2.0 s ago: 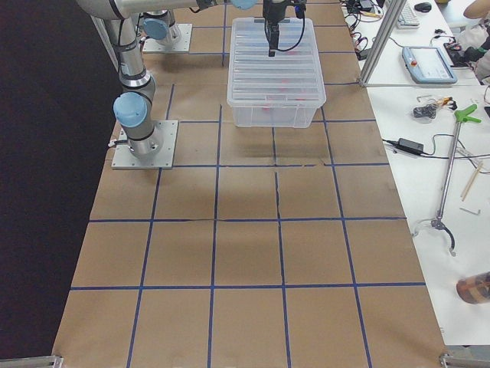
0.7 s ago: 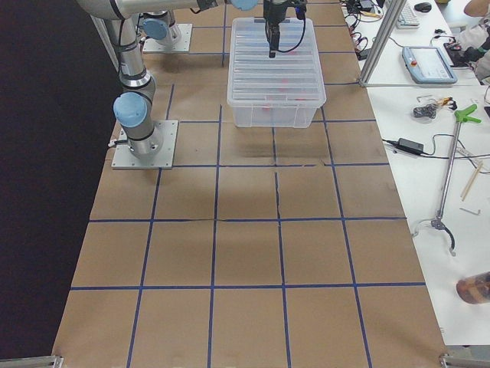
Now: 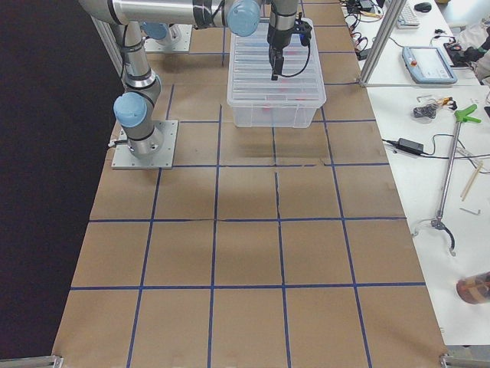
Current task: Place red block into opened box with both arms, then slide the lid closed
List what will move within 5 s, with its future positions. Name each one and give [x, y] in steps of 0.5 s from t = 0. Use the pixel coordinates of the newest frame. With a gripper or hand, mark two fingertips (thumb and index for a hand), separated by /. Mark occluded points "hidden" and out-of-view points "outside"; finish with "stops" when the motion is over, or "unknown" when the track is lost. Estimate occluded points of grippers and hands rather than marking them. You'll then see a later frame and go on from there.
clear plastic lid: [276, 61] [276, 61] [276, 61] [276, 61] [276, 65] [277, 73] [277, 81] [277, 88] [276, 95] stops
human hand: outside outside outside [469, 33]/[462, 32] [462, 36]/[456, 35] stops
robot's left gripper: outside outside outside outside outside outside outside outside/[262, 3] [277, 18]/[262, 18] [277, 28]/[262, 27] [273, 31]/[265, 31]
robot's right gripper: [272, 63]/[274, 80] [271, 84]/[272, 100] [265, 98]/[266, 114] [264, 101]/[265, 117] [265, 108]/[268, 125] [266, 118]/[267, 136] [266, 131]/[267, 149] [264, 143]/[265, 163] [264, 142]/[265, 162] [268, 106]/[267, 124] [277, 62]/[277, 78]

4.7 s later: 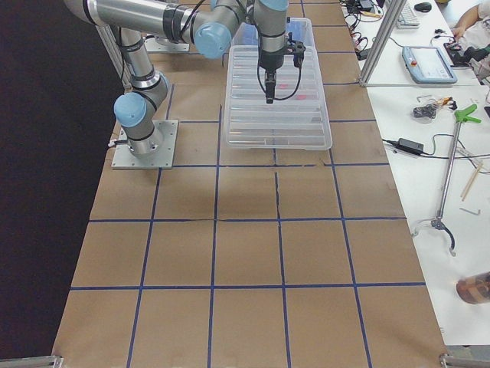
robot's left gripper: [276, 30]/[262, 29] [272, 30]/[267, 30] [273, 12]/[267, 11] outside [274, 11]/[268, 10] [272, 34]/[265, 33] [269, 52]/[262, 51] [268, 54]/[262, 54] [270, 54]/[261, 54] [275, 45]/[260, 45] [272, 18]/[256, 19]
robot's right gripper: [271, 84]/[270, 101] [282, 45]/[282, 60] [276, 39]/[277, 53] [270, 43]/[271, 58] [270, 43]/[271, 58] [270, 44]/[271, 59] [270, 45]/[271, 59] [270, 44]/[271, 59] [270, 44]/[271, 59] [270, 45]/[272, 60] [277, 63]/[280, 80]

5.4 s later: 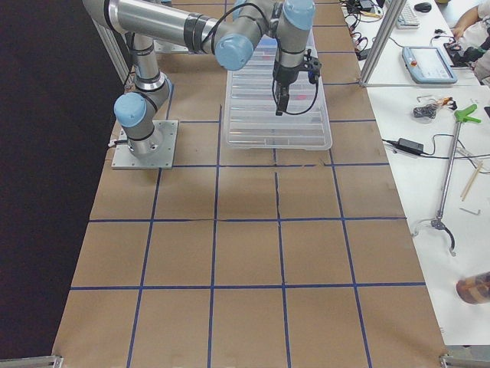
clear plastic lid: [276, 96] [276, 96] [276, 96] [276, 96] [277, 95] [277, 90] [277, 85] [276, 79] [275, 74] [275, 69] [274, 65]
human hand: [459, 38]/[453, 37] [459, 38]/[453, 37] [453, 23]/[449, 20] [442, 15]/[438, 9] [432, 12]/[426, 2] outside outside outside outside outside outside
robot's left gripper: outside/[255, 1] outside outside outside outside outside outside outside stops
robot's right gripper: [278, 97]/[279, 116] [274, 142]/[274, 162] [269, 157]/[268, 177] [267, 158]/[265, 178] [269, 151]/[268, 171] [271, 144]/[271, 163] [268, 137]/[267, 156] [266, 127]/[265, 146] [266, 122]/[265, 140] [266, 116]/[265, 134] [265, 112]/[263, 130]

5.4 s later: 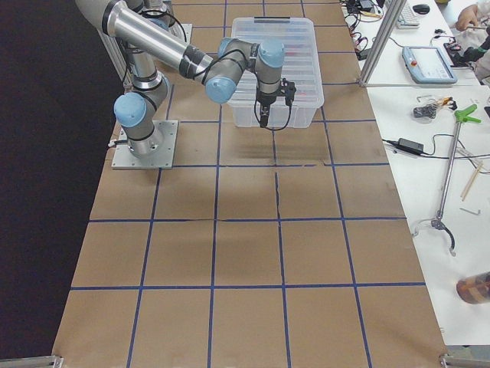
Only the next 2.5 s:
human hand: [462, 28]/[457, 27] [467, 29]/[467, 27] [471, 30]/[477, 27] [471, 31]/[477, 30] [469, 32]/[476, 34] [469, 32]/[475, 37]
robot's right gripper: [264, 108]/[263, 126] [266, 106]/[265, 124] [272, 87]/[272, 105] [270, 52]/[269, 68] [266, 42]/[265, 57] [266, 43]/[265, 58]

